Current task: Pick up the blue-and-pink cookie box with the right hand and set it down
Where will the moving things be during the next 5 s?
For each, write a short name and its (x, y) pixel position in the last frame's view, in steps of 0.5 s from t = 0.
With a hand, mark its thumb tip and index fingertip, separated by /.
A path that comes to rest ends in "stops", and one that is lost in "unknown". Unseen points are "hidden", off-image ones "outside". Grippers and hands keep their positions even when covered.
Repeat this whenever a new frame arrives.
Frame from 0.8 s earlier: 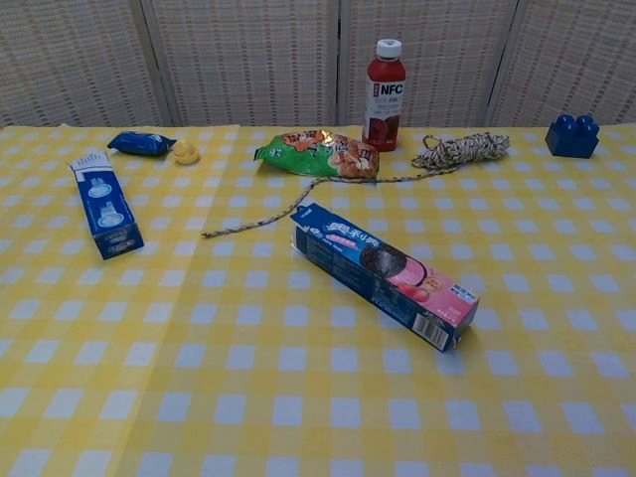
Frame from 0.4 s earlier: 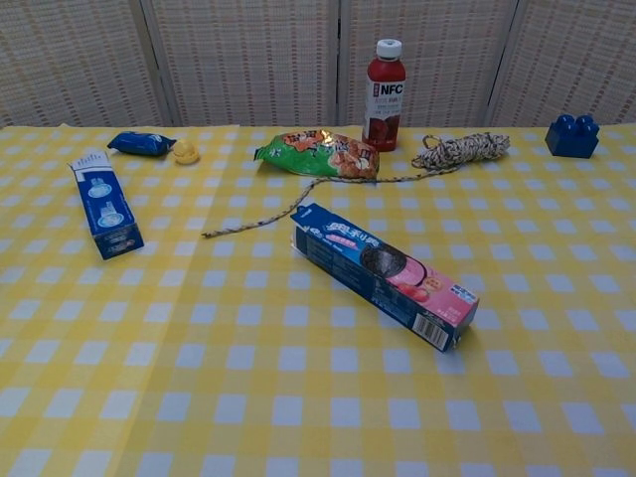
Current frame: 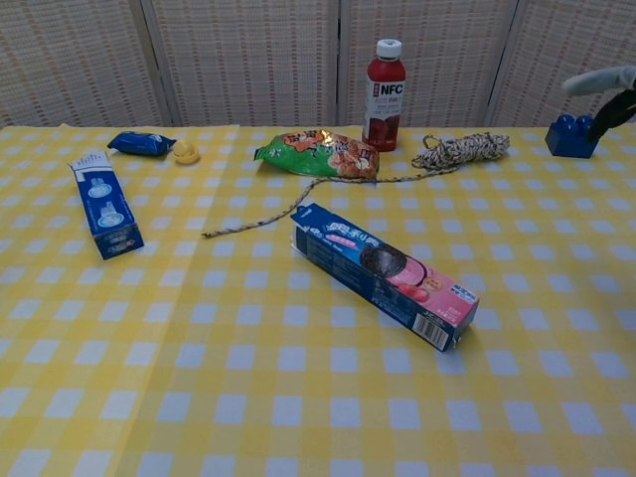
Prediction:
blue-and-pink cookie box: (384, 277) (384, 277) (384, 277) (361, 293) (346, 306) (346, 306) (347, 307) (349, 307) (352, 304) (366, 266) (408, 191)
right robot hand: (634, 124)/(562, 89) (499, 162)/(420, 147) (415, 196)/(354, 187) (365, 226)/(302, 216) (344, 277)/(274, 231) (382, 296)/(316, 243) (433, 342)/(347, 234) (443, 348)/(365, 246) (439, 333)/(392, 267) (447, 274)/(411, 228) (467, 182)/(429, 140)

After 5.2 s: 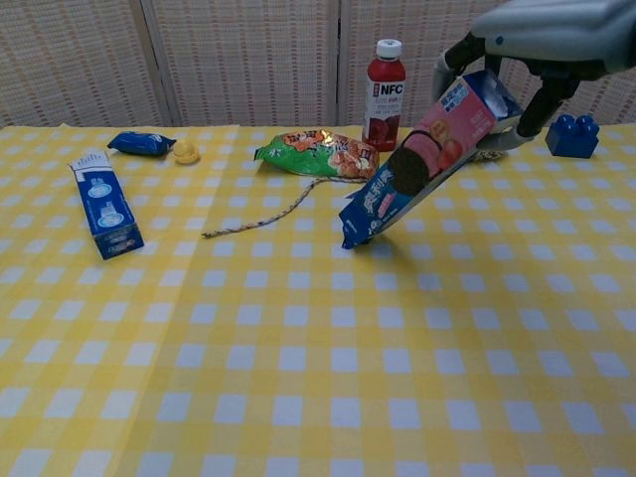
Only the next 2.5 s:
blue-and-pink cookie box: (430, 158) (414, 108) (394, 112) (367, 210) (381, 275) (381, 276)
small blue cookie packet: hidden (335, 210) (295, 219) stops
right robot hand: (477, 144)/(437, 102) (465, 99)/(418, 48) (449, 106)/(403, 46) (425, 207)/(387, 151) (483, 245)/(428, 147) (598, 218)/(550, 109)

